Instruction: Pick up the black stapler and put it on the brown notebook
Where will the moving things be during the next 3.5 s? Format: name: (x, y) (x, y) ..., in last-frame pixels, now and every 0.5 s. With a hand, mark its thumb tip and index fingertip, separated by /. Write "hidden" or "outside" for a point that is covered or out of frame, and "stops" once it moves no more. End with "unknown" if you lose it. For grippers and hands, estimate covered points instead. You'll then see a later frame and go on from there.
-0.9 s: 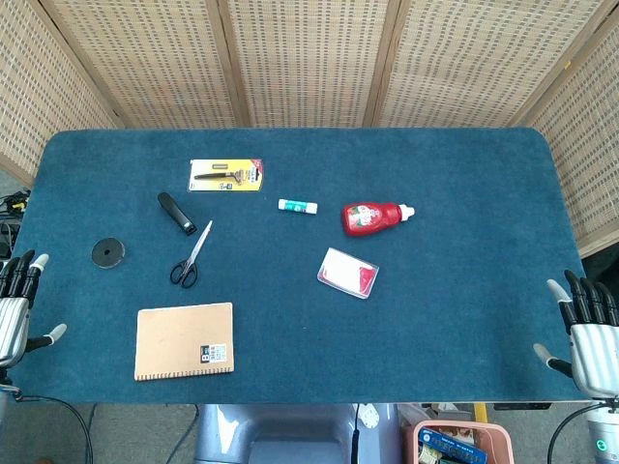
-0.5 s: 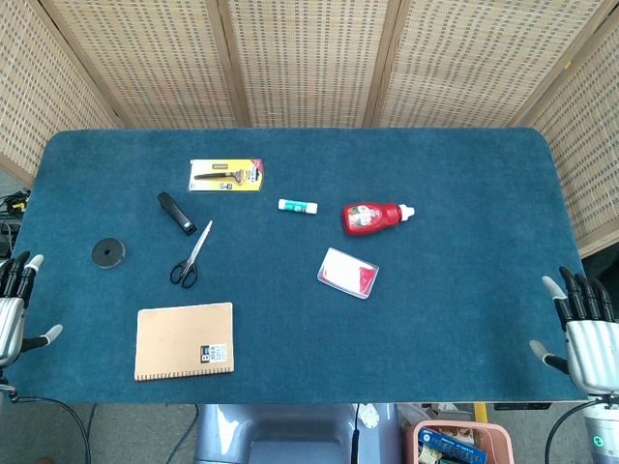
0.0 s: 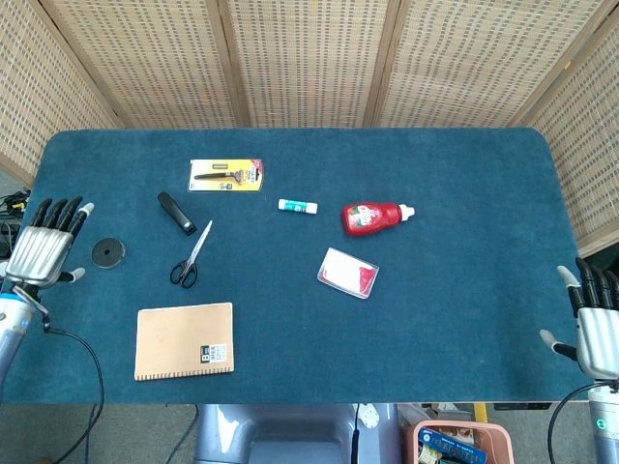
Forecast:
black stapler: (177, 213) (177, 213) (177, 213) (175, 210) (187, 221) (196, 290) (193, 335) (192, 340)
left robot hand: (84, 271)/(93, 204) (132, 237)/(157, 182) (178, 229)/(192, 197) (185, 223)/(193, 210) (193, 238)/(203, 233) (198, 307)/(213, 303) (200, 356)/(219, 346) (210, 359)/(248, 339)
right robot hand: (541, 332)/(559, 267) (554, 328)/(575, 264) (557, 328)/(578, 264) (557, 328)/(579, 264) (551, 329)/(572, 265) stops

